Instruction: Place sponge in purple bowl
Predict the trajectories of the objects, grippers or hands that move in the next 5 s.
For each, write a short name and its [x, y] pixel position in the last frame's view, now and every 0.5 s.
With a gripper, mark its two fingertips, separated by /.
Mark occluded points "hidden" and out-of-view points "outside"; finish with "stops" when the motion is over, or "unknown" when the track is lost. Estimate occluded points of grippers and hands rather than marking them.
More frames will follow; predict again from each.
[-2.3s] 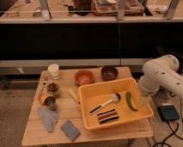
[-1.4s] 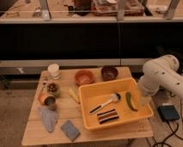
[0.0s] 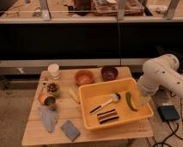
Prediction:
robot's right gripper: [139, 104]/[135, 87] [126, 106]/[122, 88] [125, 107]/[121, 88] [118, 117]/[114, 95] [101, 139]/[99, 112] [99, 139]/[98, 112] [80, 145]/[81, 119] [72, 145]/[74, 121] [69, 141]/[71, 118] [67, 141]/[68, 119] [67, 140]/[69, 118]

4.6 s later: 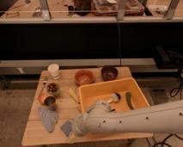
blue-grey sponge: [70, 130] [70, 130] [70, 130] [70, 130] [70, 130] [70, 130] [70, 130] [71, 130] [69, 130] [68, 128] [75, 118]
striped scrub pad: [108, 116] [108, 116] [108, 116] [108, 116] [108, 116] [108, 116] [109, 116] [109, 116] [109, 116] [109, 116] [112, 115]
robot's right gripper: [67, 141]/[68, 119] [67, 140]/[69, 118] [67, 140]/[69, 118] [67, 139]/[68, 118] [66, 137]/[68, 118] [67, 138]/[70, 119] [67, 139]/[70, 120] [68, 138]/[72, 122] [69, 132]/[71, 127] [69, 127]/[69, 126] [77, 117]/[77, 116]

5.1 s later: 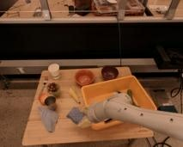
blue-grey sponge: [77, 116] [83, 111] [84, 107] [84, 104] [95, 98] [103, 97] [111, 96] [114, 90] [115, 73] [115, 61] [114, 63]
yellow plastic bin: [118, 102] [121, 99] [124, 98] stops
white dish brush: [110, 102] [113, 99] [116, 98] stops
striped scrub pad: [112, 115] [117, 113] [120, 111] stops
green chili pepper: [132, 99] [135, 96] [136, 94] stops
robot's right gripper: [80, 115]/[80, 114] [91, 108]/[91, 107] [86, 108]/[86, 106] [86, 104]/[86, 103] [102, 99]/[102, 97] [116, 97]/[116, 96] [116, 96]/[116, 95] [117, 91]/[118, 91] [117, 74]/[118, 73] [117, 60]/[118, 59] [117, 67]/[120, 59]

